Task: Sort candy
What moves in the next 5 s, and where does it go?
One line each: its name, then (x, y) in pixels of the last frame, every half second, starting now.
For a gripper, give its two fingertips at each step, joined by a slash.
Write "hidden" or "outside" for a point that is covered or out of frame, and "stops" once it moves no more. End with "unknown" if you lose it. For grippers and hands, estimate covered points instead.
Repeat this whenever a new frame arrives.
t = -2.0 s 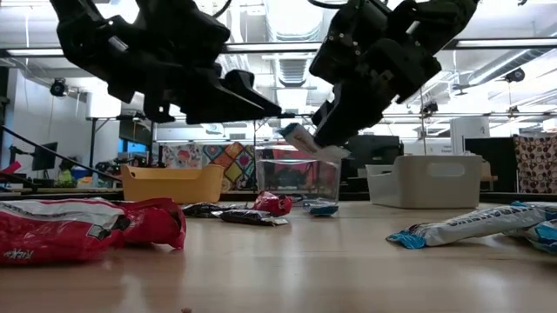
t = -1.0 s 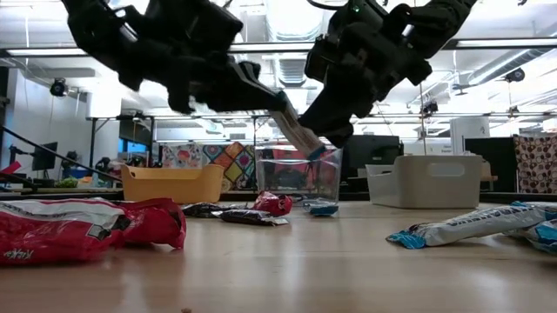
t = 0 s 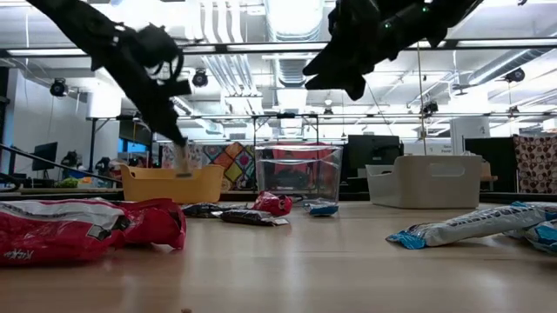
white and blue candy bar: (547, 211) (547, 211) (547, 211) (547, 211) (547, 211) (547, 211) (545, 211) (504, 192) (436, 161) (373, 135) (343, 112)
robot's left gripper: (180, 145)/(180, 145) (171, 155)/(173, 158) (206, 136)/(207, 133) (230, 104)/(229, 101) (230, 105)/(229, 101) (230, 105)/(229, 101) (230, 105)/(229, 102) (230, 105)/(229, 101) (233, 89)/(230, 86) (273, 77)/(266, 72) (307, 98)/(297, 89)
robot's right gripper: (303, 75)/(305, 86) (301, 89)/(304, 101) (326, 117)/(331, 129) (434, 156)/(443, 164) (552, 173)/outside outside outside outside (477, 167)/(478, 169) (384, 134)/(384, 135) (354, 116)/(353, 117)

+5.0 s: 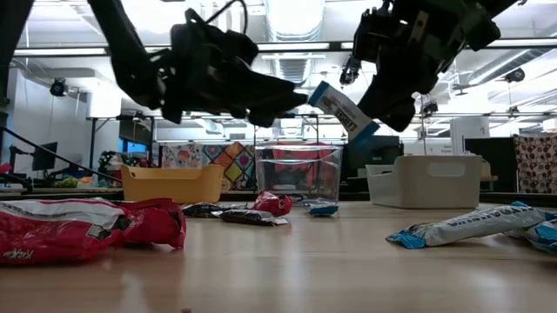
white and blue candy bar: (343, 112) (340, 108) (340, 108) (339, 109) (283, 121) (227, 134) (180, 148) (173, 165) hidden hidden hidden
robot's left gripper: (307, 98)/(297, 89) (327, 90)/(312, 77) (329, 96)/(317, 84) (327, 93)/(325, 91) (312, 93)/(312, 93) (228, 114)/(228, 114) (173, 142)/(173, 142) (171, 162)/(173, 163) (180, 149)/(183, 150) (222, 109)/(223, 106) (205, 102)/(203, 96)
robot's right gripper: (354, 116)/(353, 117) (346, 112)/(346, 113) (348, 113)/(348, 114) (345, 114)/(345, 115) (344, 116)/(344, 125) (346, 116)/(348, 127) (345, 116)/(347, 126) (344, 115)/(347, 127) (344, 116)/(349, 129) (331, 127)/(335, 139) (295, 167)/(305, 173)

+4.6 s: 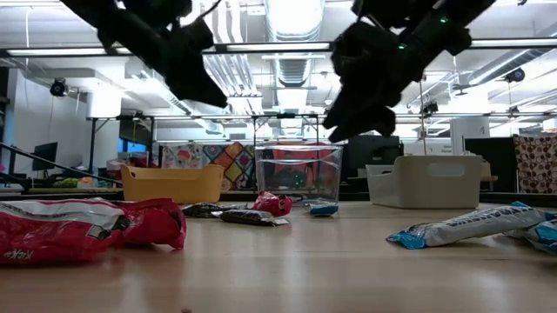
red candy bar: (272, 205) (272, 205) (272, 205) (277, 204) (276, 177) (322, 164) (369, 151) (406, 141) hidden hidden hidden
robot's left gripper: (223, 104)/(223, 101) (200, 100)/(198, 94) (196, 88)/(194, 81) (196, 92)/(194, 85) (200, 103)/(198, 97) (197, 98)/(192, 90) (195, 121)/(189, 114) (197, 159)/(183, 153) (206, 194)/(192, 192) (214, 214)/(205, 216) (211, 213)/(210, 214)
robot's right gripper: (321, 128)/(327, 140) (282, 172)/(293, 178) (263, 191)/(277, 195) (267, 217)/(279, 217) (268, 183)/(271, 184) (340, 102)/(342, 102) (393, 128)/(395, 127) (401, 145)/(408, 144) (395, 143)/(407, 140) stops

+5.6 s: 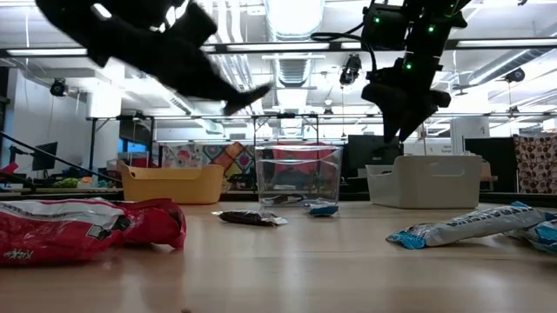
dark brown candy bar: (247, 98) (270, 116) (283, 130) (288, 165) (291, 197) stops
robot's left gripper: (248, 99)/(248, 99) (270, 115)/(270, 115) (283, 133)/(283, 134) (281, 130)/(284, 132) (274, 101)/(275, 100) (241, 81)/(240, 77) (230, 77)/(229, 73) (232, 77)/(230, 73) (233, 82)/(232, 78) stops
robot's right gripper: (386, 140)/(399, 139) (383, 140)/(395, 140) (387, 141)/(399, 141) (388, 142)/(400, 142) (393, 127)/(404, 132) (451, 102)/(448, 113) outside outside outside outside outside

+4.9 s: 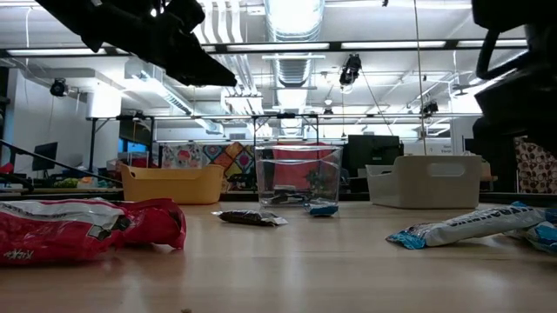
white and blue candy bar: hidden (445, 216) (445, 216) (445, 216) (445, 216) (445, 216) (445, 216) (445, 215) (448, 211) (448, 205) (429, 177)
robot's left gripper: (234, 82)/(232, 79) (234, 82)/(232, 78) (232, 78)/(227, 73) (263, 81)/(261, 78) (329, 111)/(329, 111) (380, 152)/(380, 152) (407, 177)/(407, 177) (419, 205)/(419, 205) (414, 214)/(414, 214) (413, 213)/(413, 213) (394, 172)/(394, 172)
robot's right gripper: outside (462, 175)/(462, 175) (445, 175)/(445, 175) (479, 178)/(478, 178) (477, 151)/(477, 152) (479, 164)/(480, 166) (488, 174)/(497, 184) (471, 195)/(489, 208) (444, 206)/(461, 220) (446, 203)/(452, 209) (435, 170)/(436, 172)

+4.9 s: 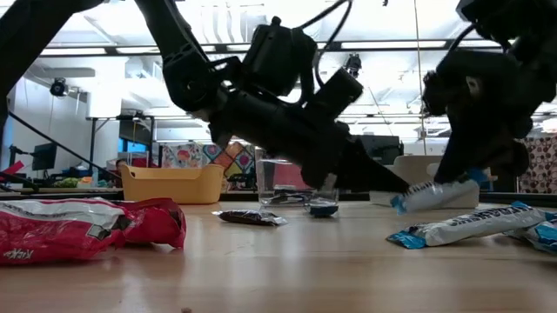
white and blue candy bar: (439, 193) (389, 114) (324, 20) (289, 9) (280, 30) (274, 50) (269, 70) (208, 101) (155, 135) (150, 161) hidden
robot's left gripper: (404, 183)/(404, 183) (322, 64)/(322, 64) (257, 35)/(256, 33) (278, 38)/(276, 24) (279, 37)/(278, 22) (279, 31)/(279, 29) (274, 57)/(274, 56) (204, 99)/(205, 99) (160, 131)/(162, 132) (154, 155)/(156, 156) (156, 148)/(161, 152)
robot's right gripper: (440, 182)/(440, 183) (389, 105)/(389, 106) (338, 4)/(338, 6) (301, 9)/(301, 10) (288, 31)/(289, 32) (286, 36)/(288, 38) (297, 48)/(306, 53) (301, 51)/(310, 56) (301, 56)/(310, 61) stops

